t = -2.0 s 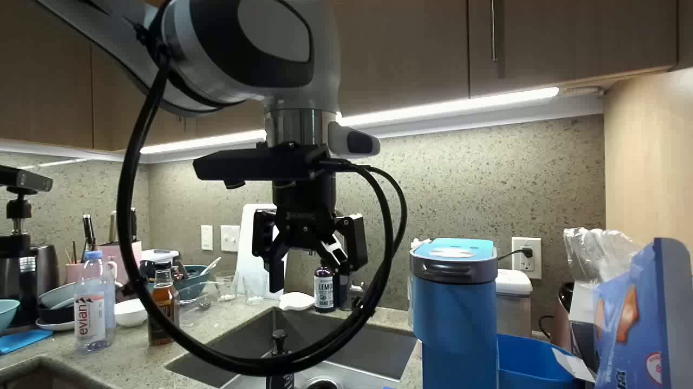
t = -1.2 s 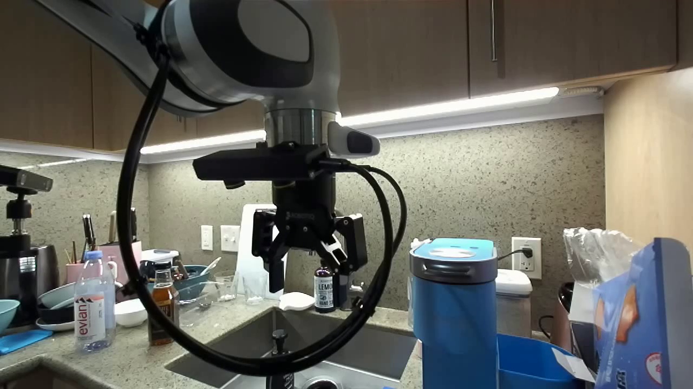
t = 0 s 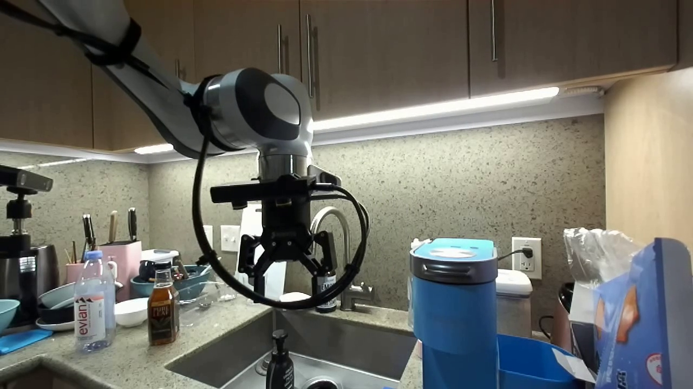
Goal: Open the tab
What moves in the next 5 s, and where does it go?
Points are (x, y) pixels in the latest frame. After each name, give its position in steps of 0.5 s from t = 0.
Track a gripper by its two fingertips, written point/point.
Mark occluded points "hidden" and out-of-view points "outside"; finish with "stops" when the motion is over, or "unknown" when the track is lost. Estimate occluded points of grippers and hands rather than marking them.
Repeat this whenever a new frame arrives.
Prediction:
gripper: (315, 302)/(263, 302) (319, 288)/(271, 291) (327, 270)/(286, 277) (328, 269)/(288, 276) (345, 260)/(310, 267) (356, 256)/(325, 263) (358, 259)/(327, 265) (369, 272)/(338, 276) (379, 279)/(348, 282) (375, 285)/(343, 287) (374, 295)/(344, 297)

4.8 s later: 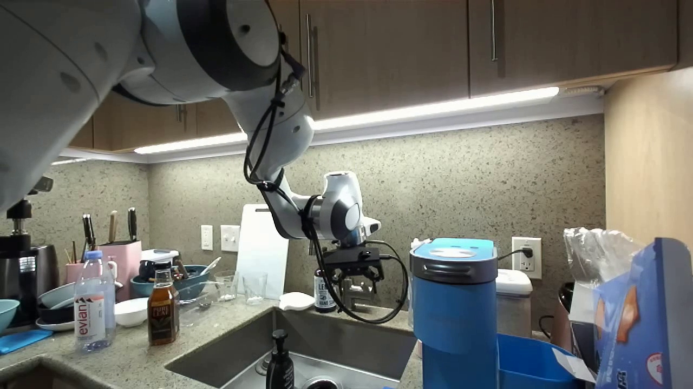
gripper: (374, 292)/(344, 294) (374, 295)/(344, 297) (367, 292)/(338, 294) (372, 287)/(344, 290) (373, 287)/(345, 290) (375, 283)/(347, 285) (377, 283)/(350, 284) (377, 282)/(350, 284) (379, 281)/(352, 282) stops

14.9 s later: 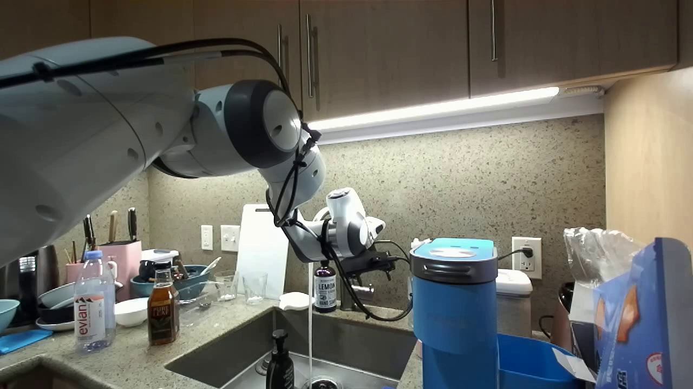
gripper: (389, 278)/(362, 283) (389, 278)/(362, 283) (389, 278)/(362, 283) (397, 287)/(370, 291) (403, 292)/(375, 296) (400, 292)/(373, 296) (394, 293)/(367, 296) (391, 293)/(363, 295) (388, 295)/(361, 298) (384, 300)/(357, 303) (382, 300)/(355, 303)

